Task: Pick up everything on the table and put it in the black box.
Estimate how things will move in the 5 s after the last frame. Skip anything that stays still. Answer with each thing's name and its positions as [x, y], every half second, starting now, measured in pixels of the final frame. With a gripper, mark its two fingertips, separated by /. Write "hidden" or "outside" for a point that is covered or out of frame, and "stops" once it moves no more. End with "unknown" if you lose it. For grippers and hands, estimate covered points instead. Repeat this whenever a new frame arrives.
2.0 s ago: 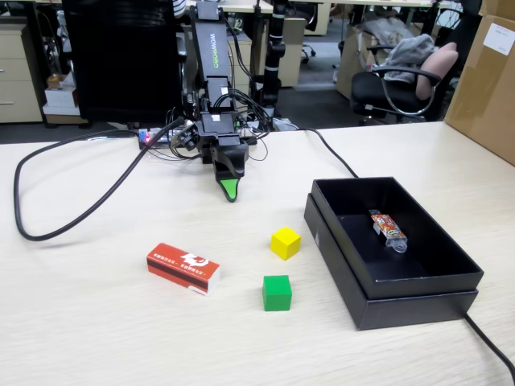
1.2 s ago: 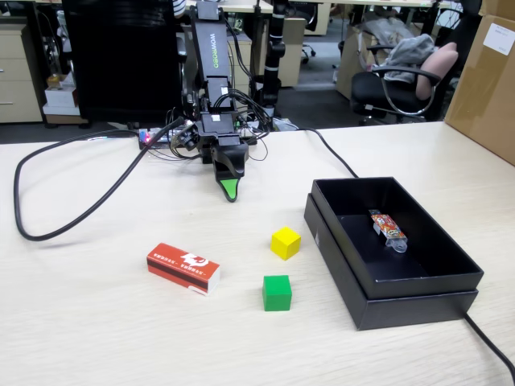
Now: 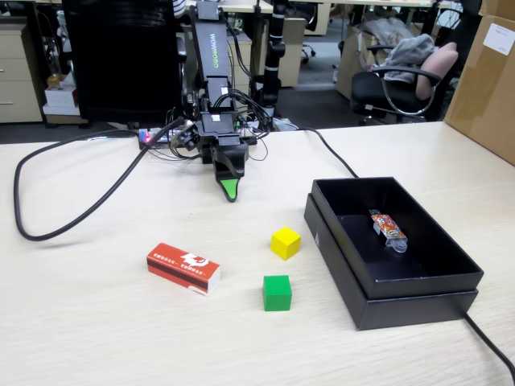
yellow cube: [286, 243] [286, 243] [286, 243] [286, 243] [286, 243] [286, 243] [286, 243] [286, 243] [280, 239] [284, 191] [344, 152]
black robot gripper: [232, 201]/[239, 177] [234, 201]/[241, 178] [249, 172]/[266, 164] [267, 166]/[296, 168] [270, 197]/[307, 216] [271, 216]/[306, 242] [273, 221]/[314, 247] [274, 230]/[307, 252] [274, 234]/[291, 252] [277, 186]/[299, 201] [333, 155]/[360, 159]

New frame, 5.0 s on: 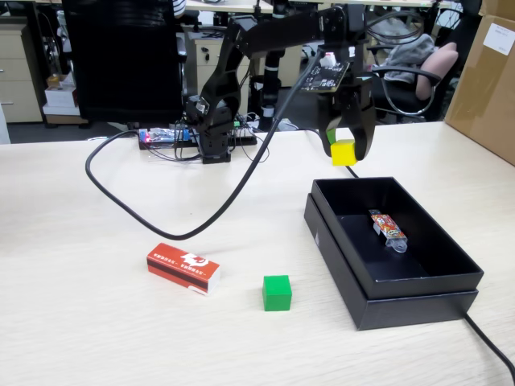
yellow cube: [344, 152] [343, 175] [333, 216] stops
red and white carton: [183, 269] [175, 270] [172, 270] [172, 270] [172, 270] [172, 270] [172, 270] [173, 270] [191, 253] [275, 192] [347, 165]
black robot gripper: [333, 155]/[360, 159] [331, 175]/[358, 182] [330, 179]/[364, 183] [312, 127]/[348, 117] [218, 181]/[218, 194] [188, 227]/[167, 248] [177, 248]/[153, 277] [171, 258]/[151, 288] [187, 247]/[179, 269] [264, 190]/[273, 205] [328, 163]/[352, 177]

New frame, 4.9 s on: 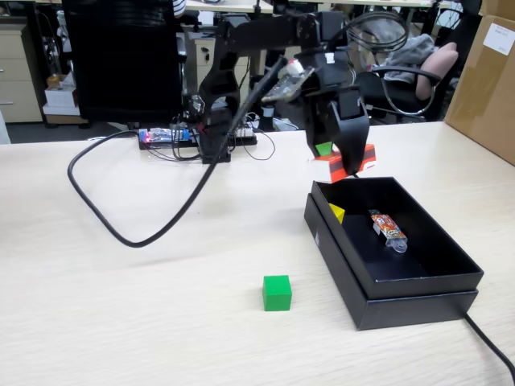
red and white carton: [347, 162] [349, 176] [351, 189] [353, 201] [345, 224] stops
green cube: [277, 293] [277, 293] [277, 293] [277, 293] [277, 293] [277, 293] [277, 293] [277, 293] [279, 287] [289, 258] [326, 178]
black robot gripper: [327, 161]/[352, 175] [331, 174]/[355, 188] [335, 187]/[359, 201] [338, 198]/[361, 212] [354, 191]/[394, 192] [291, 206]/[321, 210] [269, 249]/[284, 267] [266, 275]/[280, 299] [272, 280]/[285, 302] [281, 254]/[296, 275] [319, 179]/[340, 192]

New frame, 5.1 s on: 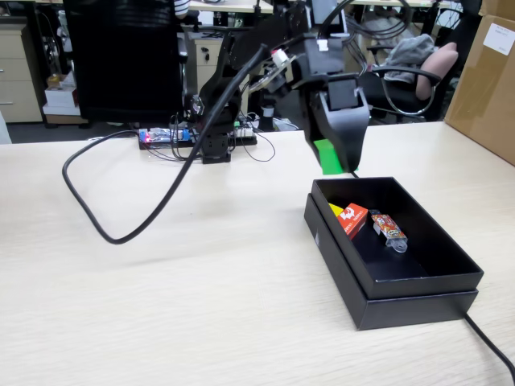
green cube: [335, 159] [341, 179] [340, 195] [342, 201] [344, 205] [346, 209] stops
black robot gripper: [327, 162]/[351, 172] [332, 180]/[355, 190] [332, 196]/[354, 206] [313, 203]/[334, 211] [289, 208]/[310, 214] [265, 214]/[286, 217] [247, 209]/[265, 206] [237, 204]/[252, 194] [237, 203]/[250, 187] [237, 203]/[247, 180] [236, 202]/[246, 179]

